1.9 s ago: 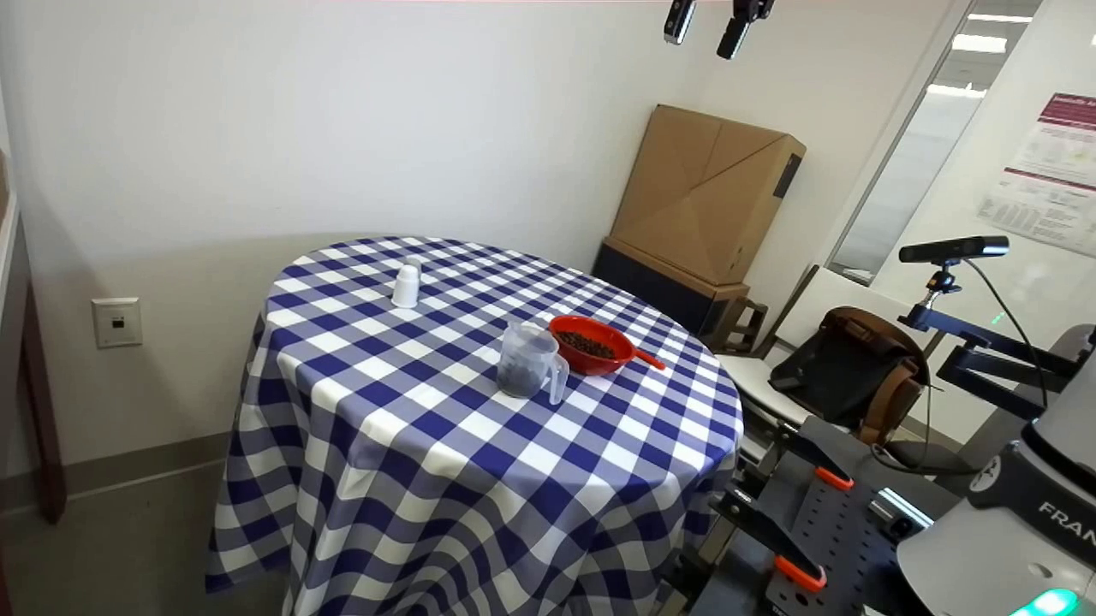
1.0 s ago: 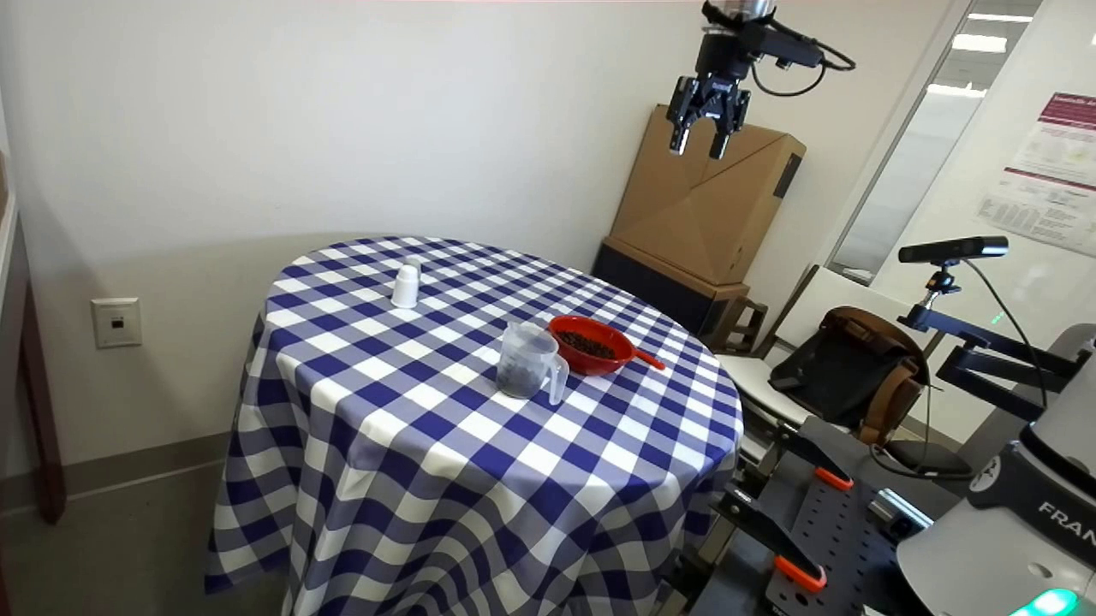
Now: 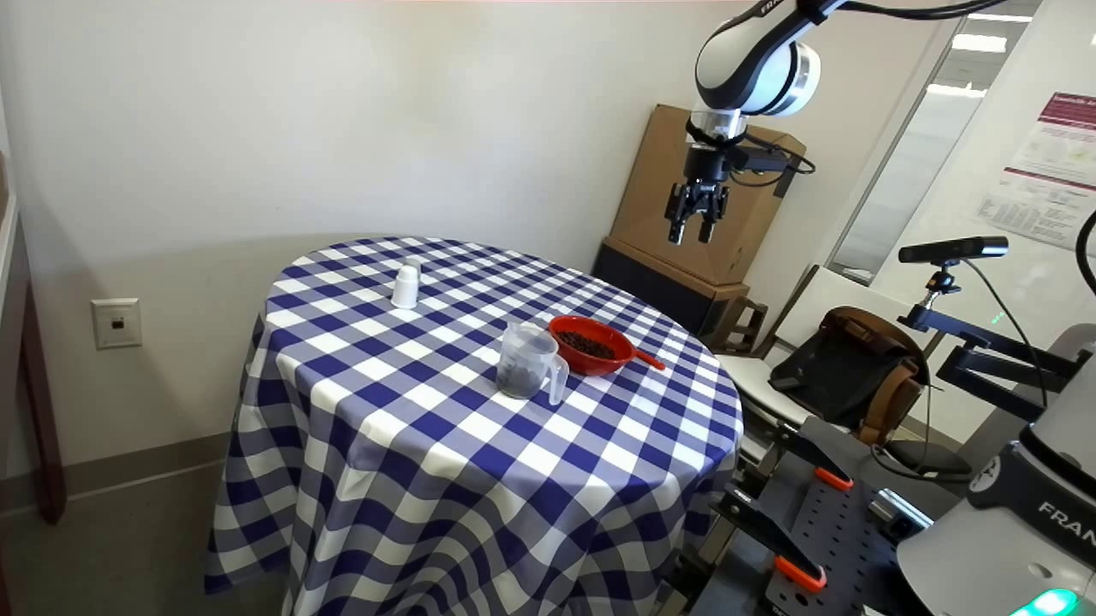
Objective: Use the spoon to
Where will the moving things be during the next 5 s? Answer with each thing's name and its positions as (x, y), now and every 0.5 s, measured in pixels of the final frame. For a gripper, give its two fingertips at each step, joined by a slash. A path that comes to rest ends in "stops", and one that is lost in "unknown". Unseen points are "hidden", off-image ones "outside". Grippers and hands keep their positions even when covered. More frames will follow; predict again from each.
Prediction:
red-handled metal spoon: (628, 346) (628, 346) (628, 346) (628, 346) (628, 346) (628, 346) (628, 346) (628, 339) (626, 329) (622, 316) (609, 295)
gripper: (703, 241)/(675, 245) (695, 266)/(667, 270) (693, 278)/(667, 284) (697, 302)/(673, 309) (685, 328)/(663, 337) (668, 339)/(648, 350) (660, 352)/(645, 361) (652, 355)/(648, 358) (652, 354)/(648, 357) (648, 322)/(645, 325) (641, 289)/(640, 294)

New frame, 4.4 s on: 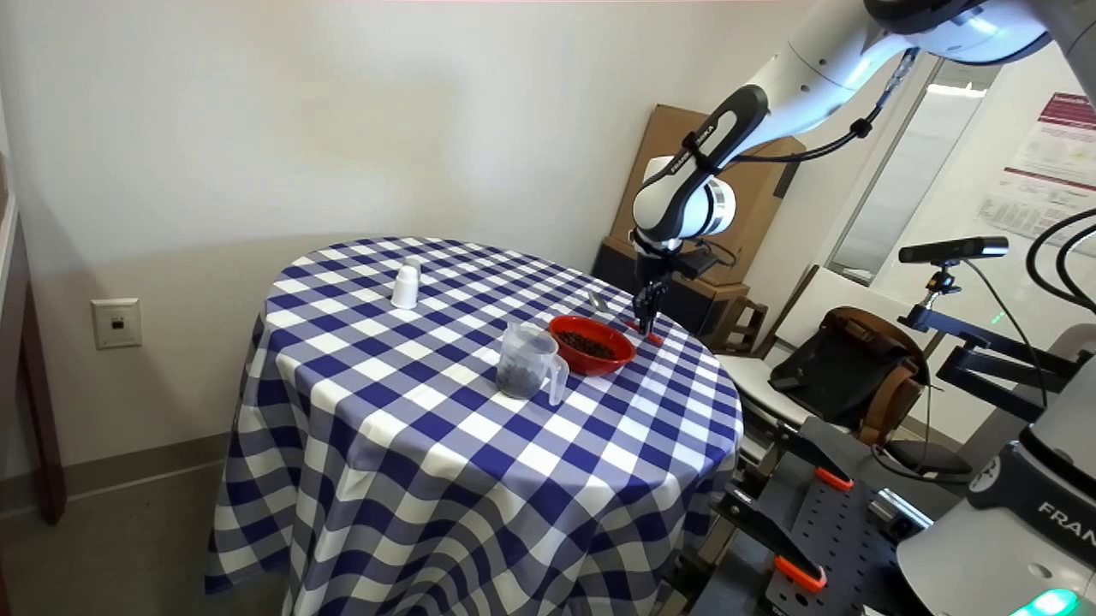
red-handled metal spoon: (625, 320) (611, 299) (598, 279) (581, 283) (573, 291) (581, 295) (592, 298) (605, 310) (611, 318) (617, 329) (623, 340)
gripper: (648, 331)/(644, 334) (645, 294)/(644, 298) (621, 280)/(623, 286) (605, 269)/(608, 276) (599, 270)/(604, 277) (615, 271)/(620, 278) (626, 273)/(630, 280) (639, 284)/(644, 292) (646, 287)/(651, 295) (639, 301)/(644, 308) (641, 321)/(646, 329)

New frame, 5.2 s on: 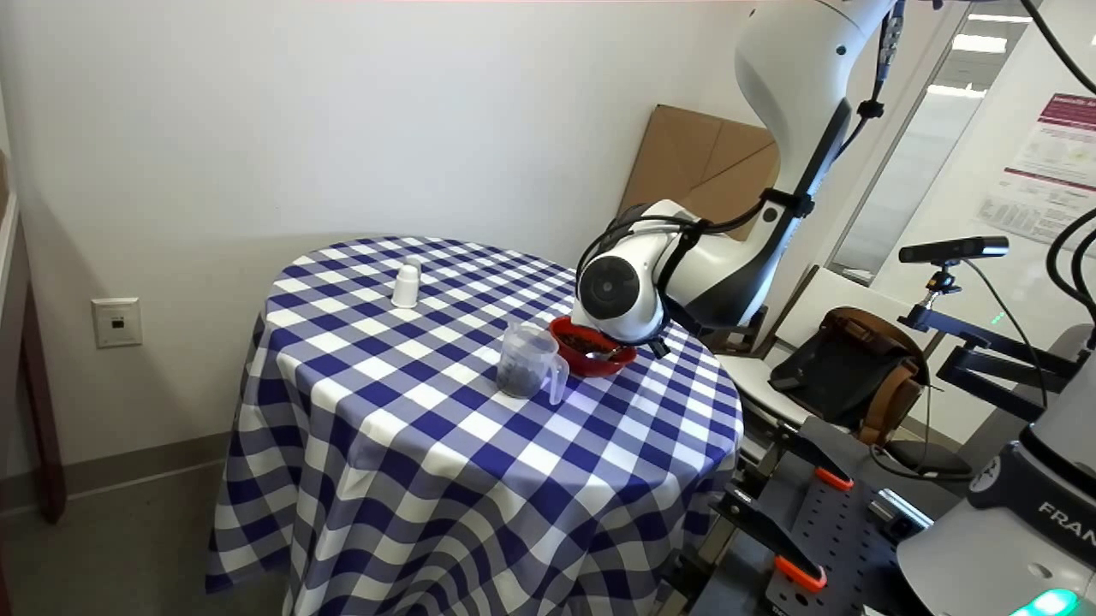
gripper: (643, 326)/(648, 333) (646, 333)/(650, 341) (646, 335)/(650, 343) (645, 336)/(649, 344) (649, 341)/(652, 348) (652, 345)/(654, 352) (652, 345)/(653, 351) (653, 347)/(655, 353) (656, 350)/(656, 355) (660, 349)/(660, 354) (661, 334)/(661, 338)

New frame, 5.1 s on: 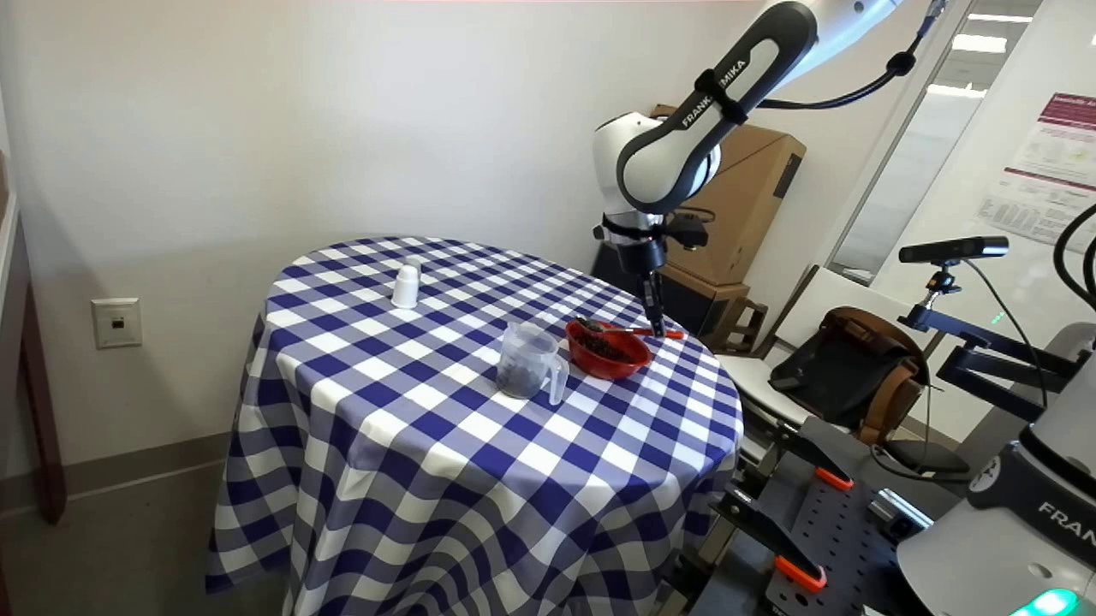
red-handled metal spoon: (627, 330) (607, 321) (587, 311) (574, 315) (569, 318) (569, 317) (569, 314) (573, 307) (600, 300) (636, 292) (659, 297)
gripper: (660, 331)/(660, 335) (645, 315)/(646, 320) (624, 311)/(625, 316) (609, 312)/(611, 318) (601, 313)/(603, 320) (603, 311)/(605, 320) (602, 306)/(604, 316) (606, 302)/(607, 313) (627, 283)/(626, 292) (669, 284)/(665, 290) (693, 299)/(688, 304)

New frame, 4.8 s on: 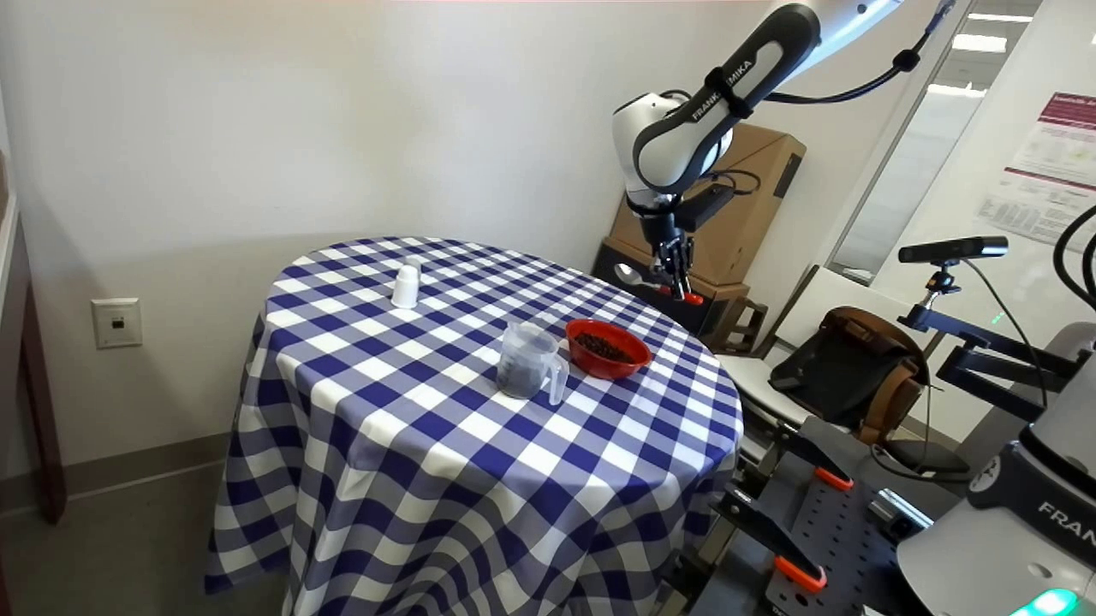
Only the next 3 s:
red-handled metal spoon: (658, 287) (661, 311) (651, 329) (634, 333) stops
gripper: (684, 292)/(680, 297) (698, 315)/(693, 319) (677, 337)/(673, 340) (657, 345)/(653, 347) (657, 340)/(647, 344) (651, 272)/(630, 278) (629, 251)/(606, 257)

